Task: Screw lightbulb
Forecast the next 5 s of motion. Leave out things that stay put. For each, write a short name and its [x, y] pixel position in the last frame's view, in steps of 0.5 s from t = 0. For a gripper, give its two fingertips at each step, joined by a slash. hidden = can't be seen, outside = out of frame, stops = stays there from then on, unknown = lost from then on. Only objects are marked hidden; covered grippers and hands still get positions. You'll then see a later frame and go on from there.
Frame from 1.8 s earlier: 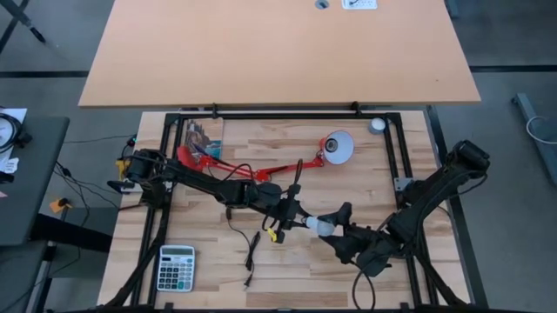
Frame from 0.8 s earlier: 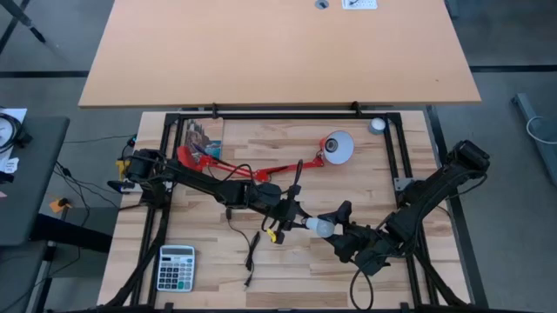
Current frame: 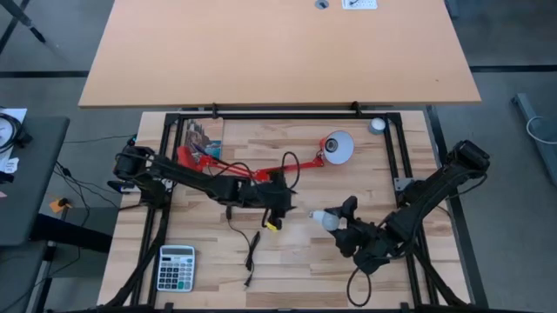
white light bulb: [326, 219] [335, 179] [343, 157] [343, 150] [344, 150] [345, 151] [346, 153] [347, 156] [348, 160] [349, 162] [349, 164]
red desk lamp: [268, 160] [268, 161] [268, 161] [268, 161] [268, 162] [269, 163] [269, 163] [269, 163] [270, 164] [269, 168] [268, 172]
left gripper: [296, 192]/[295, 208] [281, 170]/[281, 183] [279, 168]/[280, 181] [279, 168]/[280, 180] [281, 169]/[282, 179] [283, 169]/[283, 178] [285, 170]/[285, 177] [286, 170]/[287, 176] [287, 170]/[288, 176] [284, 175]/[285, 181] [281, 180]/[282, 185]
right gripper: [325, 210]/[328, 230] [336, 170]/[332, 190] [345, 150]/[337, 167] [347, 143]/[338, 159] [348, 143]/[338, 159] [348, 144]/[339, 160] [349, 146]/[340, 162] [350, 150]/[341, 167] [351, 153]/[341, 171] stops

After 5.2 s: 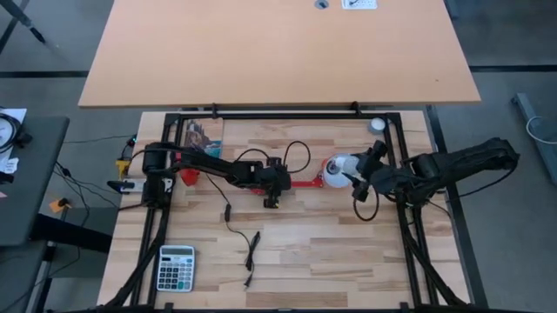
white light bulb: [349, 165] [346, 166] [343, 167] [342, 168] [341, 169] stops
right gripper: [351, 155]/[342, 173] [350, 156]/[341, 174] [347, 158]/[338, 176] [346, 159]/[336, 177] [345, 161]/[335, 177] stops

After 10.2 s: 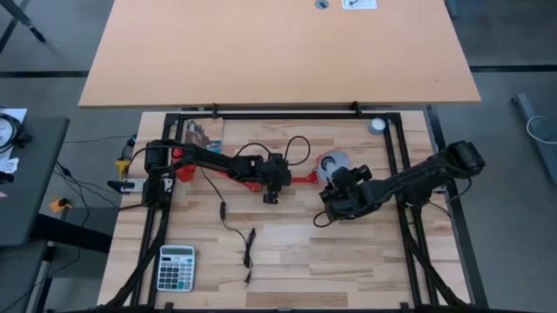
white light bulb: [334, 170] [334, 170] [338, 167] [338, 166] [332, 169] [324, 173] [318, 174] [317, 178] [316, 184] [316, 189] [315, 191]
left gripper: [280, 177]/[280, 183] [282, 175]/[281, 185] [298, 171]/[296, 185] [313, 168]/[313, 184] [314, 165]/[315, 182] [314, 164]/[313, 181] [314, 166]/[312, 182] [312, 170]/[309, 183] [311, 175]/[308, 188] [310, 181]/[306, 192] [310, 182]/[306, 193]
right gripper: [344, 167]/[327, 179] [343, 164]/[327, 178] [346, 161]/[331, 176] [347, 158]/[335, 174] [341, 161]/[329, 176] [333, 163]/[320, 180] [326, 165]/[314, 183] [325, 169]/[315, 188] [330, 173]/[321, 196] [335, 177]/[328, 203] [324, 180]/[319, 203]

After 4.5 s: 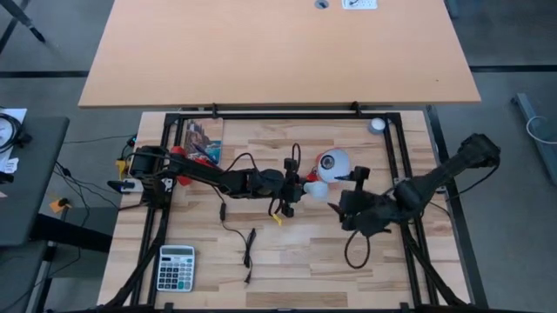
white light bulb: [316, 189] [315, 191] [315, 192] [321, 190] [337, 183] [341, 179] [338, 177] [339, 176] [344, 175] [341, 167] [338, 169]
left gripper: [310, 181]/[306, 192] [310, 182]/[306, 193] [310, 183]/[305, 194] [305, 180]/[301, 192] [292, 173]/[291, 186] [284, 172]/[284, 184] [279, 175]/[279, 184] [276, 177]/[276, 183] stops
right gripper: [335, 177]/[328, 203] [324, 180]/[319, 203] [318, 181]/[314, 203] [322, 180]/[318, 200] [336, 174]/[331, 194] [342, 170]/[335, 189] [341, 168]/[333, 186] [343, 167]/[334, 185] [345, 166]/[339, 185] [344, 159]/[335, 176] [342, 160]/[333, 178]

